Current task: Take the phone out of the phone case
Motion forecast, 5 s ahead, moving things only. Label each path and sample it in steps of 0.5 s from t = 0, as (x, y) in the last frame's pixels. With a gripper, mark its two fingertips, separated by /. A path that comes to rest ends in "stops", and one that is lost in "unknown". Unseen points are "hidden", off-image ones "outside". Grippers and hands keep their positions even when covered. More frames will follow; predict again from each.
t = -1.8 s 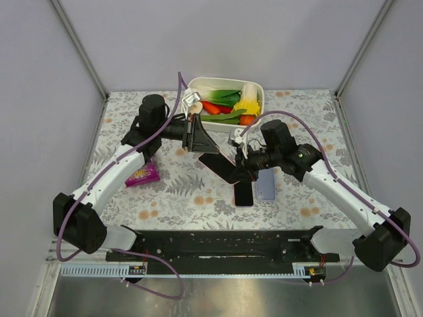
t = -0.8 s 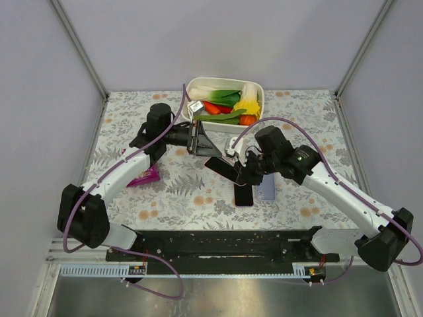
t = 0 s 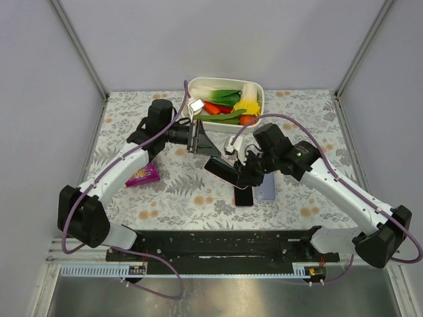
black smartphone: (226, 172) (223, 161) (219, 153) (217, 155) (214, 156) (214, 156) (214, 155) (211, 139) (211, 126) (210, 118) (209, 115)
pink phone case: (227, 171) (223, 160) (219, 153) (217, 155) (214, 156) (214, 156) (214, 155) (211, 139) (211, 126) (210, 118) (209, 115)
left gripper: (221, 156)/(220, 153) (215, 172)/(213, 164) (206, 177)/(206, 168) (200, 169)/(199, 163) (195, 162)/(194, 158) (195, 157)/(194, 152) (194, 152)/(194, 146) (191, 137)/(195, 120) (190, 116)/(189, 102) (185, 104)/(184, 96) (183, 103)/(185, 95)
right gripper: (237, 182)/(239, 176) (233, 171)/(236, 166) (229, 165)/(233, 160) (227, 168)/(230, 163) (224, 170)/(228, 166) (223, 170)/(227, 165) (223, 169)/(227, 165) (220, 154)/(224, 149) (218, 142)/(222, 137) (217, 136)/(221, 131) (215, 134)/(219, 129)

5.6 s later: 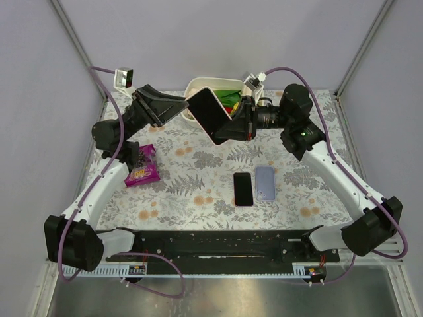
black smartphone: (210, 116) (212, 118) (213, 121) (215, 126) (213, 135) (209, 148) (210, 155) (213, 155) (216, 158) (216, 158) (217, 162)
pink phone case: (210, 116) (212, 118) (213, 121) (215, 126) (213, 134) (209, 147) (210, 154) (213, 154) (216, 157) (216, 157) (217, 160)
left gripper: (188, 104)/(187, 99) (193, 104)/(191, 100) (194, 106)/(192, 102) (195, 113)/(194, 109) (199, 121)/(200, 117) (207, 129)/(210, 126) (194, 119)/(193, 113) (182, 129)/(168, 118) (181, 129)/(168, 117) (208, 151)/(200, 130) (210, 152)/(207, 141)
right gripper: (214, 135)/(218, 130) (215, 137)/(219, 132) (218, 139)/(222, 134) (220, 144)/(224, 139) (221, 150)/(225, 145) (220, 159)/(224, 153) (222, 165)/(226, 159) (224, 166)/(228, 160) (227, 168)/(231, 162) (227, 168)/(231, 162) (228, 172)/(232, 166)

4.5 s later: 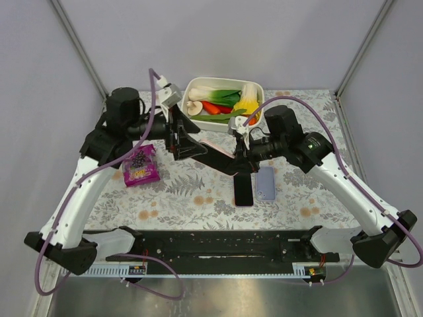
black smartphone: (216, 158) (217, 162) (218, 165) (220, 165) (221, 166) (223, 172) (221, 172) (224, 171) (226, 170) (224, 168) (215, 161)
pink phone case: (216, 157) (217, 160) (219, 163) (220, 163) (222, 163) (223, 170) (222, 171) (224, 170) (227, 169) (225, 167) (215, 160)
left gripper: (208, 151)/(200, 130) (210, 152)/(207, 141) (212, 153)/(212, 148) (213, 153)/(213, 149) (214, 153)/(213, 149) (215, 156)/(213, 152) (214, 158)/(213, 152) (215, 156)/(215, 152) (217, 155)/(216, 152) (213, 159)/(211, 152) (199, 168)/(197, 155)
right gripper: (227, 168)/(231, 162) (228, 172)/(232, 166) (229, 174)/(233, 168) (232, 173)/(235, 168) (233, 173)/(237, 168) (235, 177)/(239, 171) (233, 179)/(237, 173) (235, 178)/(239, 172) (237, 177)/(241, 171) (235, 176)/(238, 170) (225, 172)/(229, 166)

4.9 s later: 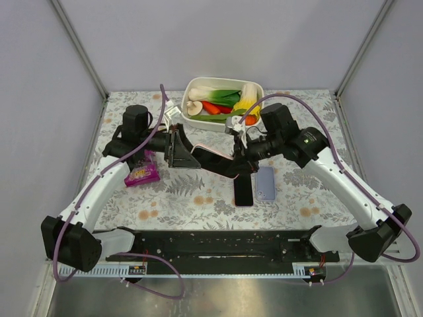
black smartphone: (215, 162) (212, 160) (210, 143) (208, 125) (206, 109) (206, 109) (206, 108) (206, 110) (205, 115) (205, 119) (203, 126)
pink phone case: (215, 160) (212, 159) (210, 143) (208, 125) (206, 109) (206, 109) (206, 108) (206, 110) (205, 115) (205, 118) (203, 125)
left gripper: (201, 166)/(198, 152) (194, 176)/(196, 167) (188, 149)/(191, 141) (183, 120)/(185, 113) (178, 94)/(180, 87) (184, 94)/(185, 89) (187, 96)/(186, 92) (186, 98)/(185, 94) (183, 106)/(184, 100) (180, 112)/(183, 104) (182, 114)/(185, 105)
right gripper: (226, 172)/(230, 166) (223, 171)/(227, 165) (219, 157)/(224, 152) (216, 142)/(220, 137) (213, 129)/(217, 124) (212, 129)/(217, 124) (211, 128)/(216, 124) (211, 129)/(216, 125) (211, 134)/(215, 128) (211, 137)/(216, 131) (212, 142)/(217, 136)

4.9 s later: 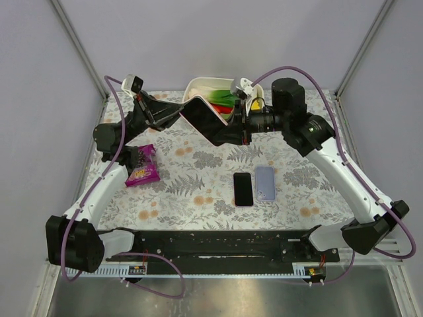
black smartphone: (205, 121) (199, 139) (197, 150) (204, 151) (211, 152) (214, 155) (214, 159) (214, 167) (215, 175) (216, 180) (218, 181)
pink phone case: (205, 120) (199, 138) (197, 149) (204, 150) (211, 151) (214, 154) (214, 159) (214, 167) (215, 175) (216, 180) (218, 181)
left gripper: (180, 115)/(184, 106) (186, 112)/(187, 104) (189, 113)/(188, 103) (190, 139)/(188, 127) (191, 164)/(188, 152) (192, 165)/(189, 155) (192, 165)/(191, 157) (193, 175)/(191, 166) (193, 184)/(192, 175) (194, 190)/(193, 180) (196, 192)/(195, 181)
right gripper: (213, 138)/(217, 133) (211, 151)/(215, 145) (211, 161)/(215, 154) (217, 162)/(221, 155) (223, 163)/(227, 157) (225, 165)/(229, 159) (225, 170)/(229, 164) (226, 179)/(230, 173) (226, 188)/(230, 182) (228, 193)/(231, 187) (229, 195)/(233, 189)

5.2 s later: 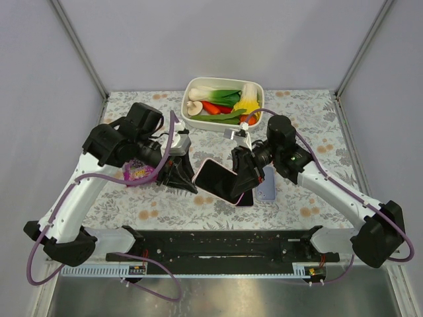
black smartphone: (219, 182) (221, 174) (217, 167) (216, 166) (215, 163) (215, 163) (214, 164) (215, 166) (216, 168) (217, 170) (217, 172)
pink phone case: (219, 182) (221, 174) (217, 167) (216, 165) (215, 163) (215, 162) (215, 163) (216, 164) (217, 165) stops
left gripper: (197, 192)/(196, 180) (205, 178)/(204, 167) (202, 171)/(206, 142) (204, 151)/(200, 127) (217, 140)/(213, 129) (220, 143)/(217, 136) (218, 147)/(217, 141) (218, 147)/(217, 143) (216, 148)/(215, 144) (214, 148)/(213, 144) (212, 147)/(211, 143)
right gripper: (230, 195)/(234, 190) (229, 192)/(233, 186) (221, 184)/(225, 178) (221, 182)/(225, 176) (219, 179)/(224, 173) (220, 177)/(224, 172) (220, 177)/(225, 172) (222, 179)/(226, 173) (225, 180)/(229, 174) (228, 181)/(232, 175) (229, 182)/(233, 176)

